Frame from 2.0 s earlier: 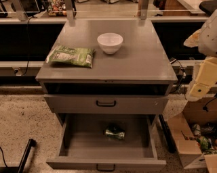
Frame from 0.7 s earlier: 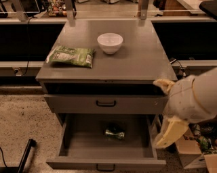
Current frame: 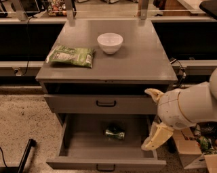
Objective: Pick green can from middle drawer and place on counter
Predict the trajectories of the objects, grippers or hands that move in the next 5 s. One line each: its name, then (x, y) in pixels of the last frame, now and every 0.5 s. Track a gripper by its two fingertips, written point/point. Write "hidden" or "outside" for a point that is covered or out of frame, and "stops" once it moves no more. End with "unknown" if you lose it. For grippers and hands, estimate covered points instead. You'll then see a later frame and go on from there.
robot gripper: (145, 91)/(143, 148) (138, 100)/(132, 151) (135, 100)/(128, 148) (131, 110)/(124, 154) (127, 120)/(121, 160) (124, 127)/(117, 162) (123, 125)/(114, 156) (127, 122)/(115, 150) (126, 121)/(114, 149) (126, 119)/(114, 146) (126, 119)/(115, 146)

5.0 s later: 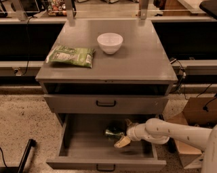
green can: (115, 132) (115, 132) (115, 131) (115, 132) (116, 132) (120, 132) (124, 132) (130, 124) (137, 114) (139, 95) (138, 74)
robot gripper: (126, 119)/(115, 146) (124, 124)/(116, 143) (121, 127)/(116, 138) (121, 126)/(116, 139) (121, 126)/(117, 139) (126, 126)/(122, 140) (130, 125)/(126, 140) (135, 116)/(132, 133) (142, 103)/(141, 123) (144, 83)/(144, 103) (144, 63)/(143, 82)

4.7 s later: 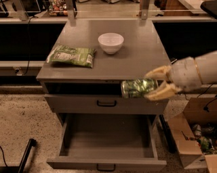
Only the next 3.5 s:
green can: (139, 88) (137, 67) (136, 59) (135, 57) (134, 56) (133, 58) stops
robot gripper: (145, 76)/(145, 97) (144, 56)/(143, 75) (143, 49)/(141, 66) (143, 49)/(139, 64) (142, 49)/(137, 62) (141, 51)/(136, 63) (140, 52)/(135, 64) (139, 50)/(135, 66)

